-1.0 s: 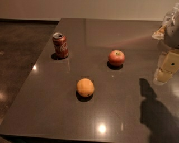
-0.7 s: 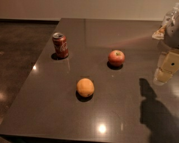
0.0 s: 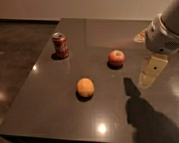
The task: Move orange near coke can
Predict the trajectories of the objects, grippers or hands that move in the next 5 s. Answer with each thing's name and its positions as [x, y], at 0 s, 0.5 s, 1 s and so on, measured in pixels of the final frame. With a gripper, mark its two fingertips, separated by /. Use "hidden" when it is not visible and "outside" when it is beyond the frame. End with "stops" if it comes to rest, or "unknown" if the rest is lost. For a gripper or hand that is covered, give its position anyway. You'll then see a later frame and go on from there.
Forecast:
orange: [85, 88] [85, 88] [85, 88] [85, 88] [85, 88] [85, 88] [85, 87] [77, 80] [70, 72] [66, 66] [65, 61]
robot gripper: [143, 87]/[136, 40] [124, 96]/[116, 49] [109, 103]/[101, 56] [98, 109]/[89, 62] [90, 113]/[82, 67] [85, 109]/[79, 72] [82, 100]/[79, 79] [73, 91]/[71, 72] [64, 82]/[64, 64] [60, 74]/[61, 58] [60, 68]/[62, 54]

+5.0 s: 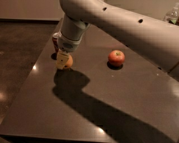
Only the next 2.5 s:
orange: [65, 61] [69, 58] [70, 57] [72, 56] [72, 55] [73, 54]
robot gripper: [60, 68]/[62, 54] [63, 65]/[66, 52] [65, 64]/[67, 51] [66, 62]/[69, 50] [66, 61]/[69, 49] [66, 60]/[70, 48]

